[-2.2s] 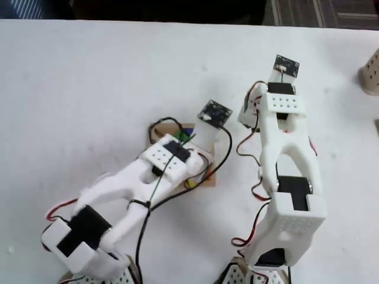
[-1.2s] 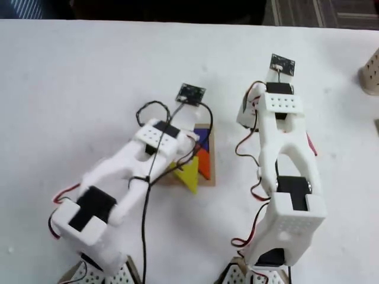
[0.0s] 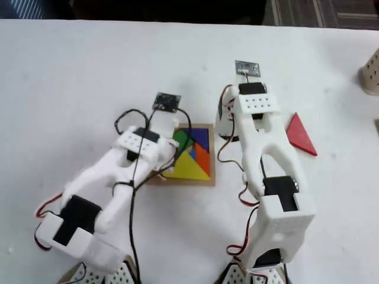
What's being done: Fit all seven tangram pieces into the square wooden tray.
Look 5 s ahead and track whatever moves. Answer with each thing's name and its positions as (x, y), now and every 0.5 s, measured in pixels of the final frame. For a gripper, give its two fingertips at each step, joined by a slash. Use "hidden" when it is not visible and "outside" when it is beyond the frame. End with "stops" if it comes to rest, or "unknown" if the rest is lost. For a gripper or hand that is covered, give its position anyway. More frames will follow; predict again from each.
left gripper: (163, 169)/(158, 166) (167, 150)/(161, 148) (194, 167)/(188, 165) (194, 164)/(188, 161) (192, 161)/(186, 158) (189, 161)/(183, 159) (187, 161)/(181, 159) (188, 158)/(182, 155) (187, 156)/(182, 153) (190, 160)/(184, 157) (189, 156)/(183, 154)

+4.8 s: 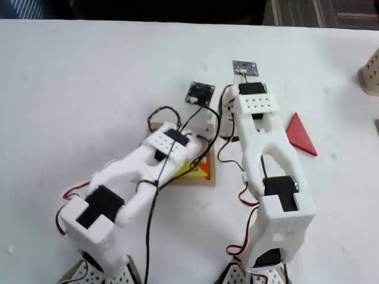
left gripper: (188, 159)/(182, 156) (189, 153)/(183, 151) (189, 157)/(183, 154) (186, 153)/(180, 151) (172, 155)/(166, 153) (165, 154)/(159, 153) (167, 152)/(161, 150) (160, 147)/(153, 144) (164, 143)/(154, 140) (168, 139)/(154, 136) (169, 138)/(154, 135)
right gripper: (226, 138)/(246, 136) (226, 138)/(246, 136) (226, 138)/(246, 136) (226, 138)/(246, 136) (226, 138)/(246, 136) (226, 138)/(246, 136) (227, 140)/(247, 137) (252, 135)/(273, 137) (267, 133)/(288, 132) (283, 131)/(303, 127) (291, 133)/(309, 126)

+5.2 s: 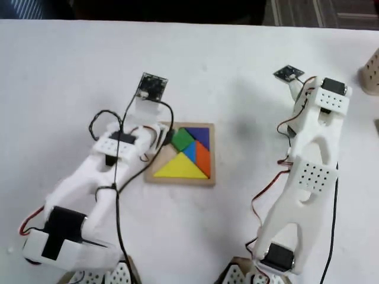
large red triangle: hidden hidden (309, 135) (235, 134) (187, 143) (176, 149) (175, 149) (172, 148) (170, 148) (164, 148) (157, 148)
left gripper: (169, 138)/(154, 135) (166, 136)/(151, 134) (163, 134)/(147, 132) (143, 131)/(127, 132) (128, 128)/(112, 131) (124, 127)/(107, 130) (138, 133)/(124, 136) (162, 144)/(151, 145) (186, 155)/(178, 154) (184, 157)/(177, 156) (177, 157)/(170, 156)
right gripper: (291, 134)/(309, 127) (293, 133)/(310, 127) (294, 131)/(312, 126) (223, 127)/(242, 124) (175, 138)/(195, 134) (170, 130)/(190, 124) (185, 120)/(205, 115) (199, 120)/(220, 116) (213, 121)/(235, 118) (215, 122)/(238, 119) (215, 123)/(237, 120)

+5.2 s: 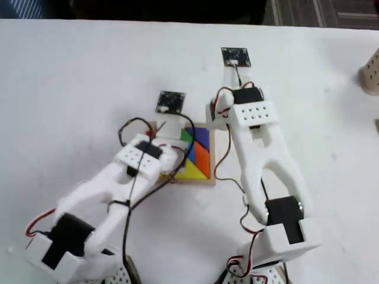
large yellow triangle: (181, 167) (181, 167) (181, 167) (181, 167) (181, 168) (185, 168) (187, 169) stops
large red triangle: (154, 149) (148, 147) (145, 146) (145, 146) (147, 147) (150, 148) (154, 149) (162, 150) (170, 152) stops
square wooden tray: (181, 154) (181, 154) (181, 154) (181, 154) (181, 154) (185, 154) (187, 154) stops
green square: (182, 139) (182, 139) (182, 139) (182, 139) (182, 139) (185, 140) (188, 140) stops
orange parallelogram: (203, 159) (203, 159) (203, 159) (203, 159) (203, 159) (206, 160) (209, 160) stops
left gripper: (174, 157)/(166, 156) (167, 154)/(160, 152) (150, 146)/(143, 145) (128, 143)/(121, 143) (138, 151)/(132, 151) (144, 150)/(137, 149) (149, 149)/(142, 148) (152, 148)/(145, 146) (155, 147)/(147, 145) (126, 148)/(119, 147) (101, 149)/(95, 148)
right gripper: (214, 123)/(237, 121) (214, 123)/(237, 121) (214, 123)/(237, 121) (214, 123)/(237, 121) (214, 123)/(237, 121) (214, 123)/(237, 121) (214, 123)/(237, 121) (215, 122)/(237, 120) (215, 122)/(238, 120) (234, 132)/(258, 132) (256, 159)/(274, 161)

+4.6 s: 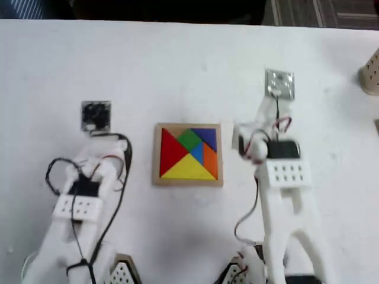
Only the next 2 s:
left gripper: (118, 148)/(111, 148) (97, 149)/(91, 149) (98, 175)/(91, 175) (95, 180)/(88, 181) (95, 180)/(88, 181)
right gripper: (239, 135)/(263, 135) (261, 164)/(277, 167) (235, 202)/(243, 198) stops

